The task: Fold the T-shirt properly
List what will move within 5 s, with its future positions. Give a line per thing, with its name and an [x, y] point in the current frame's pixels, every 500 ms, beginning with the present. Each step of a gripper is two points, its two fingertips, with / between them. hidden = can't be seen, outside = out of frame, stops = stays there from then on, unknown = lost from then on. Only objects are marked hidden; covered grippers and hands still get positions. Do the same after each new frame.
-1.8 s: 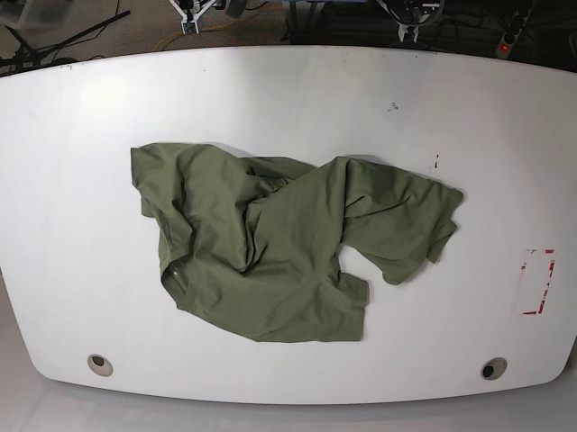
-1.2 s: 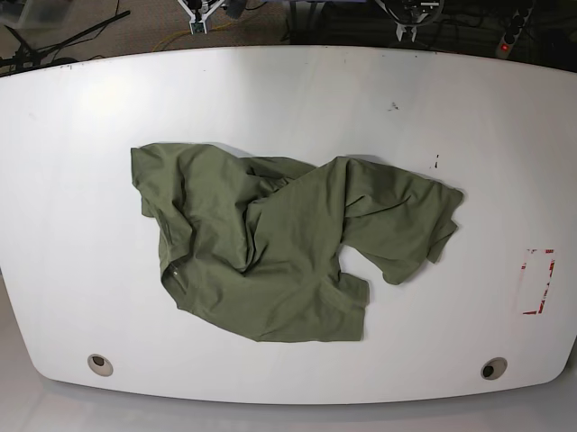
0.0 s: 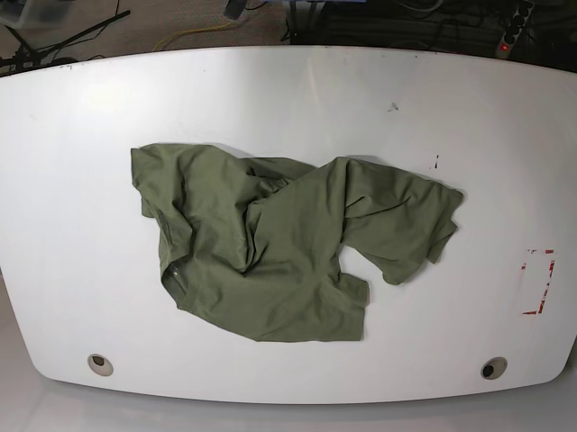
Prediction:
robot's left gripper: outside outside [482, 51]/[444, 43] [491, 84]/[444, 77] [486, 97]/[438, 94] [489, 112]/[441, 109] [490, 119]/[441, 117] [501, 143]/[454, 144] [505, 187]/[458, 188] [483, 206]/[440, 205] [449, 210]/[421, 206]
robot's right gripper: outside outside [179, 44]/[165, 45] [193, 84]/[165, 87] [185, 158]/[157, 162] [163, 222]/[136, 222] [168, 235]/[138, 234] [186, 230]/[170, 233] [171, 236]/[170, 236] stops

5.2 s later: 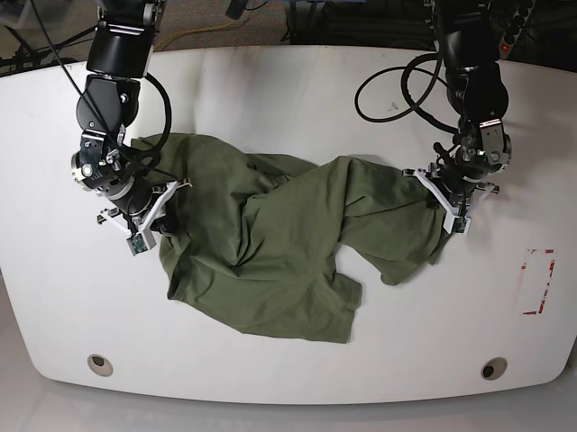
olive green T-shirt: [281, 237] [273, 240] [294, 277] [286, 339] [293, 331] [308, 247] [305, 214] [307, 199] [307, 193] stops
robot's left gripper: [437, 209]/[433, 209] [456, 238]/[454, 238] [497, 315]/[494, 315] [575, 410]/[572, 410] [552, 344]/[549, 344] [529, 225]/[527, 225] [511, 154]/[509, 154] [507, 138]/[505, 137] [507, 138]/[505, 138] [504, 136]/[502, 136] [498, 134]/[496, 133]
robot's right gripper: [169, 231]/[168, 231] [139, 266]/[137, 266] [104, 351]/[102, 351] outside [85, 365]/[84, 365] [111, 227]/[110, 227] [112, 170]/[110, 170] [118, 146]/[86, 148] [151, 202]/[119, 210] [185, 249]/[156, 258] [202, 259]/[176, 265]

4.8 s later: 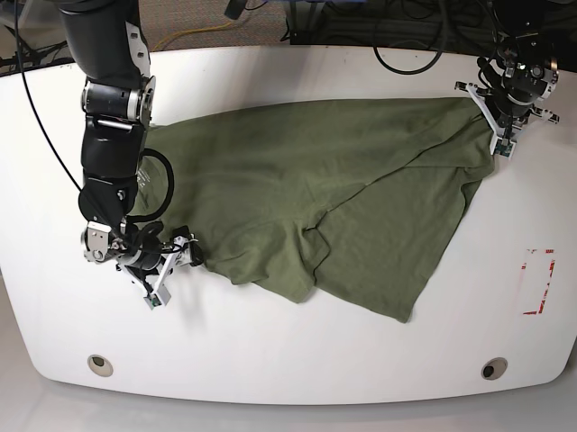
olive green T-shirt: [307, 193] [308, 193] [308, 194] [305, 199] [296, 202] [265, 220] [235, 296] [304, 362] [289, 330] [266, 265] [274, 217]
robot's left gripper: [497, 133]/[495, 133] [498, 134]/[496, 133] [497, 134]/[495, 134] [490, 146]/[488, 145] [487, 159]/[485, 159] [457, 242]/[455, 241] [491, 347]/[489, 346] outside [525, 373]/[522, 372] [459, 221]/[457, 220] [461, 135]/[460, 134]
robot's right gripper: [197, 259]/[170, 267] [224, 256]/[198, 262] [214, 266]/[213, 266] [189, 259]/[188, 259] [147, 243]/[146, 243] [128, 289]/[127, 290] [91, 396]/[89, 396] outside [64, 370]/[63, 371] [79, 234]/[78, 234] [107, 154]/[106, 155]

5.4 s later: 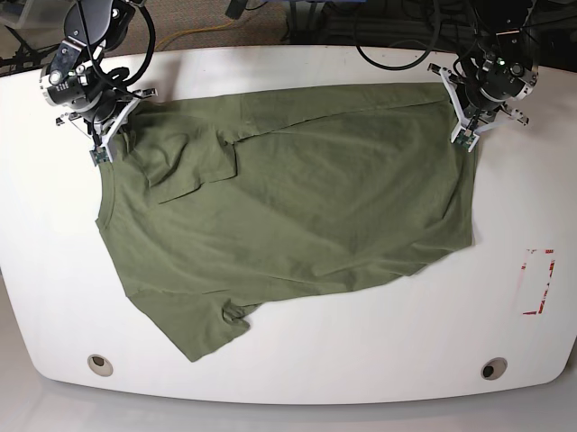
olive green T-shirt: [279, 204] [268, 223] [257, 241] [288, 299] [327, 355] [319, 332] [300, 271] [296, 230] [297, 200] [299, 200] [302, 200]
robot's left gripper: [461, 119]/[460, 119] [464, 121]/[463, 121] [453, 221]/[451, 221] [485, 350]/[484, 350] outside [562, 417]/[561, 417] [533, 270]/[532, 269] [512, 149]/[511, 149] [510, 105]/[509, 104] [515, 147]/[514, 147] [543, 168]/[507, 152]
robot's right gripper: [124, 129]/[123, 129] [129, 119]/[128, 120] [109, 189]/[108, 189] [75, 310]/[74, 310] outside [68, 370]/[66, 371] [93, 259]/[92, 260] [104, 182]/[103, 182] [115, 133]/[114, 133] [116, 151]/[115, 152] [129, 163]/[107, 167]

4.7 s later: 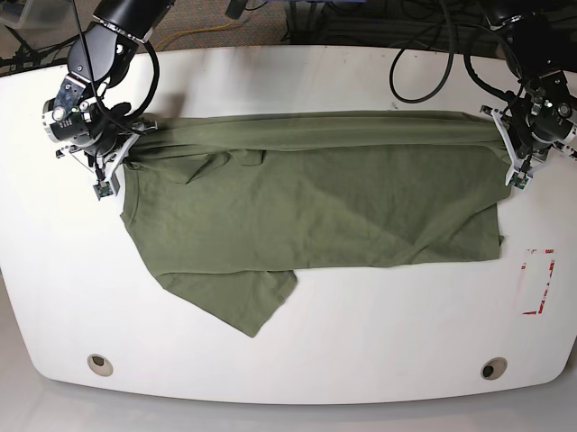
olive green T-shirt: [299, 203] [303, 199] [303, 199] [303, 199] [294, 191] [281, 178] stops
robot's left gripper: [518, 155]/[517, 154] [546, 190]/[507, 174] [553, 167]/[514, 152] [531, 157]/[501, 149] [513, 144]/[509, 142] [516, 124]/[511, 122] [526, 141]/[499, 128] [524, 141]/[496, 128] [523, 141]/[496, 128] [538, 143]/[501, 131] [530, 140]/[487, 125]
robot's right gripper: [121, 157]/[120, 157] [128, 169]/[91, 173] [124, 132]/[90, 130] [147, 119]/[124, 116] [128, 121]/[127, 120] [111, 99]/[102, 97] [126, 125]/[91, 127] [167, 136]/[135, 141] [151, 139]/[150, 139] [145, 156]/[145, 156] [147, 153]/[146, 153]

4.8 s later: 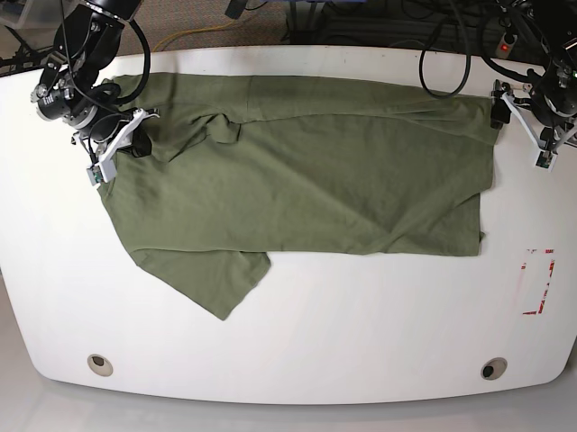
robot's left gripper: [541, 145]/[498, 131] [521, 128]/[480, 114] [505, 114]/[480, 106] [498, 121]/[491, 119] [500, 130]/[495, 128] [503, 160]/[500, 159] [507, 195]/[506, 195] [502, 195]/[501, 194] [503, 195]/[502, 194] [503, 196]/[502, 195] [503, 208]/[502, 208]
robot's right gripper: [146, 154]/[145, 154] [147, 153]/[146, 153] [147, 153]/[146, 153] [147, 153]/[146, 153] [147, 153]/[146, 153] [145, 162]/[144, 162] [141, 185]/[140, 185] [164, 147]/[138, 150] [159, 138]/[150, 139] [149, 151]/[148, 151] [141, 186]/[140, 186]

